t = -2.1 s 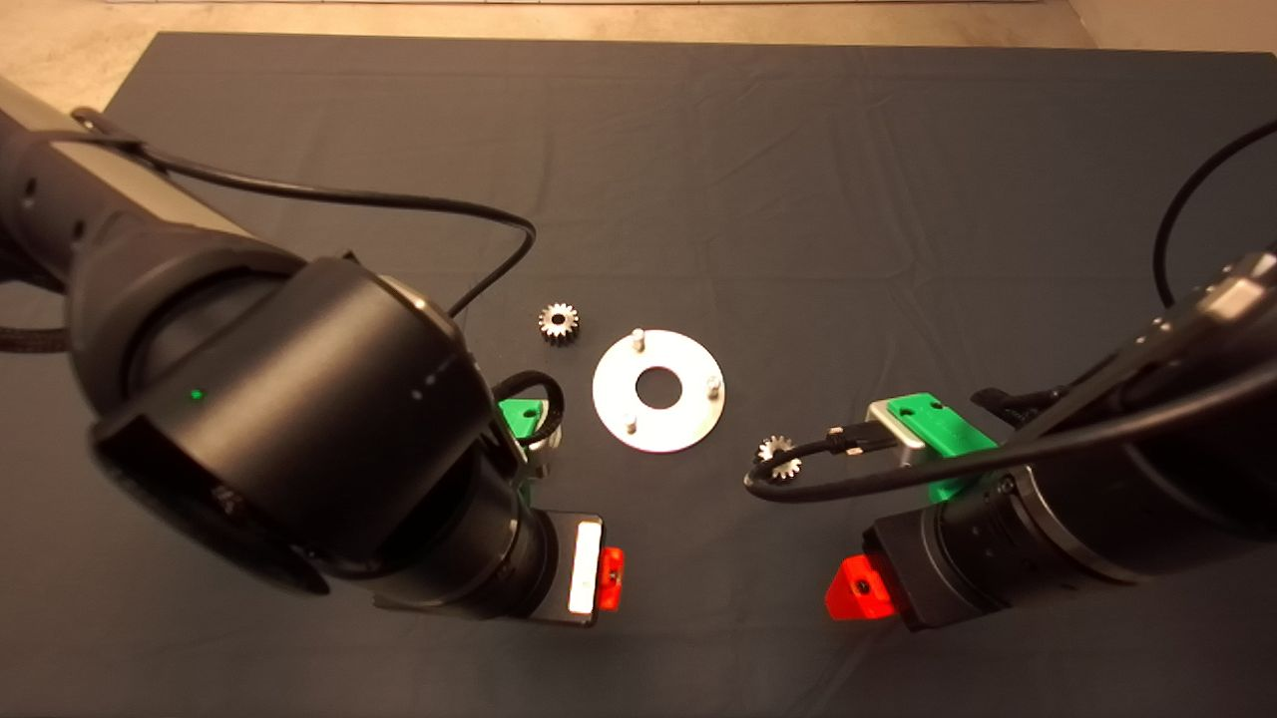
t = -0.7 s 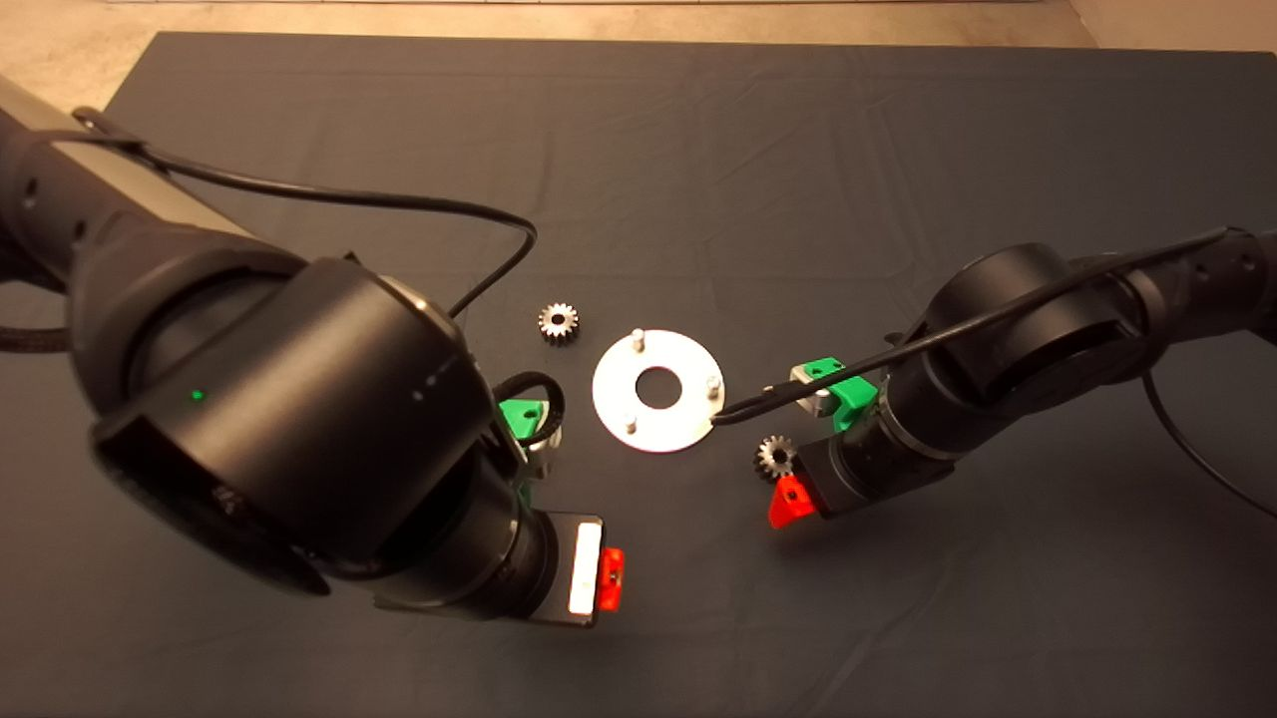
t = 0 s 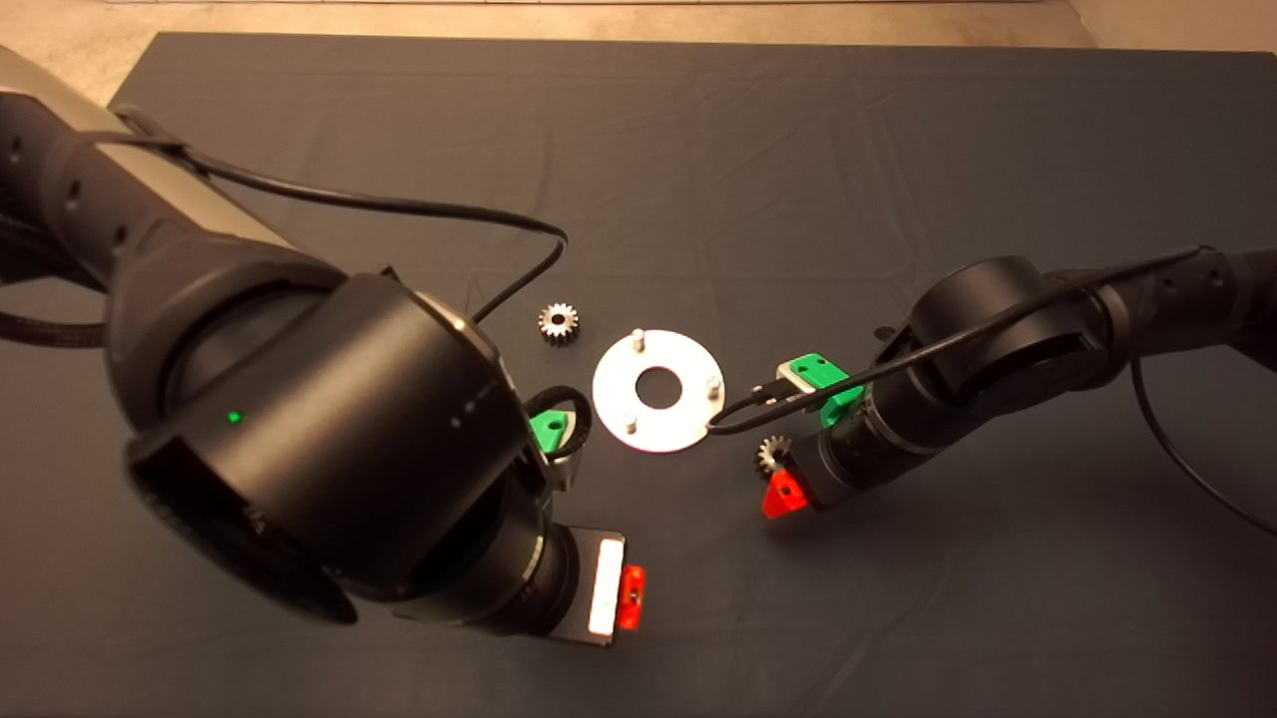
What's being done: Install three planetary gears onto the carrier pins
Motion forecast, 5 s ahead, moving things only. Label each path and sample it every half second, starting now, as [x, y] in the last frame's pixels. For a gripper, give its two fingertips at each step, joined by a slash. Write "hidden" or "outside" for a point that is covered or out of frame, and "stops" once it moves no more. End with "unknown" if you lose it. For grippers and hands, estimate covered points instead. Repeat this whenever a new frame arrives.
robot's right gripper: [775, 510]/[853, 475] [772, 493]/[846, 454] [769, 494]/[840, 452] [752, 506]/[819, 457] [750, 494]/[814, 445] [750, 485]/[812, 435] [751, 479]/[813, 432] [754, 474]/[809, 433] [746, 475]/[794, 437] stops

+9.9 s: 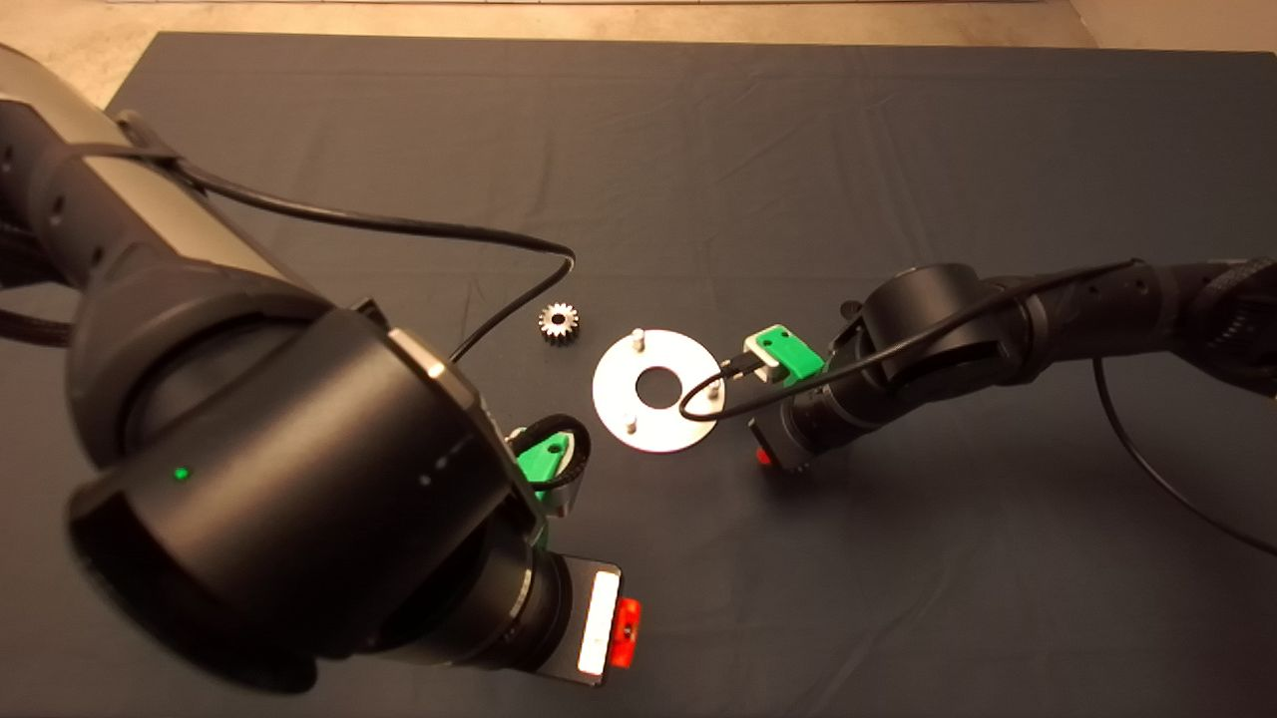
small silver gear: hidden [770, 409] [744, 393] [737, 374] [734, 367] [732, 361] [730, 369] [728, 378] [720, 379] stops
robot's right gripper: [766, 450]/[794, 436] [747, 409]/[775, 397] [723, 390]/[751, 378] [715, 368]/[744, 356] [711, 357]/[740, 345] [711, 358]/[740, 346] [711, 367]/[740, 355] [709, 373]/[738, 361] [703, 374]/[732, 362] stops

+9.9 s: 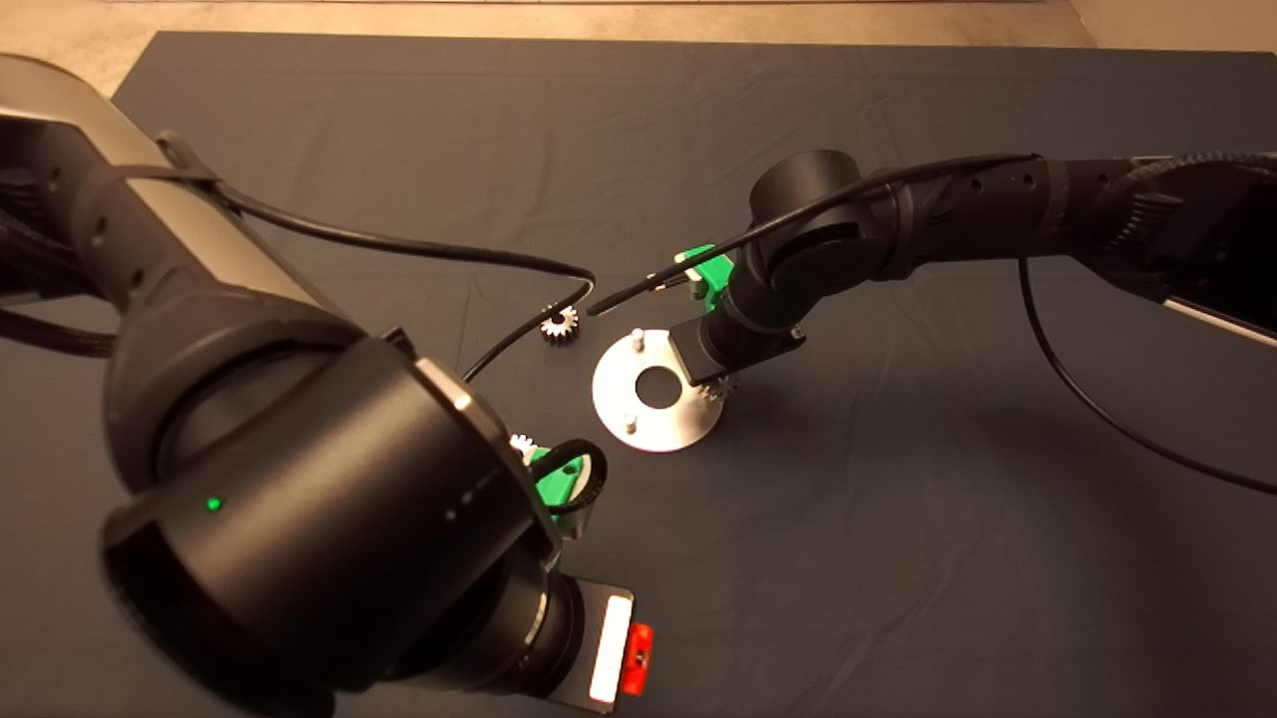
robot's left gripper: [485, 648]/[622, 673] [485, 648]/[622, 673] [485, 648]/[622, 673] [482, 653]/[619, 679] [481, 654]/[618, 681] [480, 656]/[617, 684] [480, 659]/[617, 686] [480, 667]/[617, 694] stops
robot's right gripper: [695, 379]/[725, 369] [684, 380]/[714, 370] [688, 379]/[718, 369] [696, 379]/[725, 369] [696, 385]/[725, 375] [695, 384]/[724, 373] [690, 373]/[719, 362] [689, 372]/[718, 362] [688, 372]/[719, 362] [684, 371]/[721, 358] [681, 338]/[727, 322]

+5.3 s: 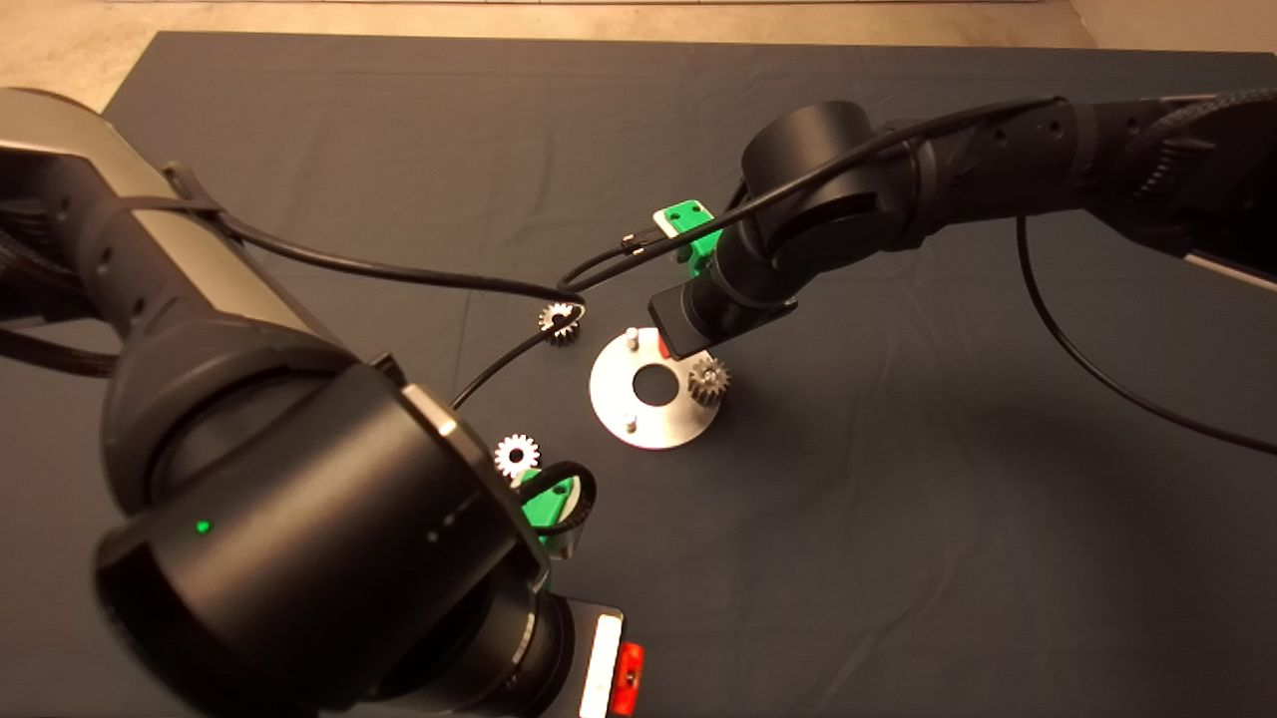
robot's left gripper: [478, 671]/[615, 695] [502, 625]/[633, 642] [520, 587]/[646, 604] [542, 524]/[658, 538] [548, 500]/[660, 504] [488, 480]/[591, 466] [477, 491]/[577, 473] [498, 483]/[594, 470] [497, 464]/[591, 456] [493, 460]/[585, 453] [480, 463]/[572, 454]
robot's right gripper: [669, 350]/[722, 329] [769, 437]/[838, 420] [832, 519]/[911, 495] [846, 557]/[929, 524] [882, 568]/[972, 534] [896, 568]/[987, 537] [898, 567]/[988, 536] [898, 568]/[989, 537] [900, 573]/[991, 540] stops

